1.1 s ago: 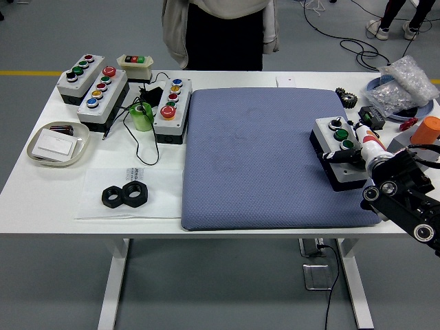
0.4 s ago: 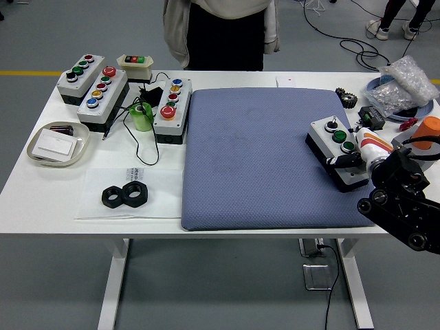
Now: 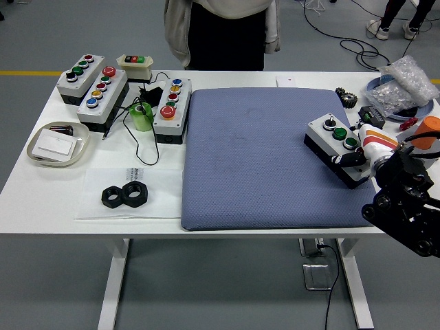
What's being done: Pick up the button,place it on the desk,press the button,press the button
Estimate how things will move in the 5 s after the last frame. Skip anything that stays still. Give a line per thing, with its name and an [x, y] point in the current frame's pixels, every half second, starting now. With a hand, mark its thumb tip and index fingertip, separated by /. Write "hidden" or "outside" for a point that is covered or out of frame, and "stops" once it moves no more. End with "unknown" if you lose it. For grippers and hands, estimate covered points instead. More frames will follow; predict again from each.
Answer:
grey four-button control box: [339, 150] [309, 144] [258, 162] [260, 179] [265, 177] [268, 177] stops
five-fingered robot hand: [331, 159]/[351, 128] [302, 156]/[318, 119] [261, 181]/[255, 137] [265, 196]/[250, 156] [269, 193]/[250, 140] [275, 190]/[256, 134] [288, 161]/[281, 115] [299, 163]/[290, 151] [305, 168]/[294, 162] [307, 171]/[295, 164] [303, 174]/[291, 165]

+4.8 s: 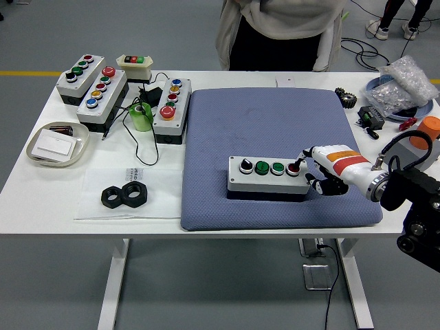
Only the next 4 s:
five-fingered robot hand: [307, 175]/[296, 166] [297, 172]/[284, 164] [290, 171]/[277, 164] [288, 173]/[276, 164] [306, 135]/[296, 115] [371, 75]/[378, 47] [415, 76]/[425, 54] [422, 100]/[426, 87] [421, 103]/[425, 90]
human hand: outside outside outside outside outside outside outside [267, 157]/[260, 176] [258, 155]/[265, 184]

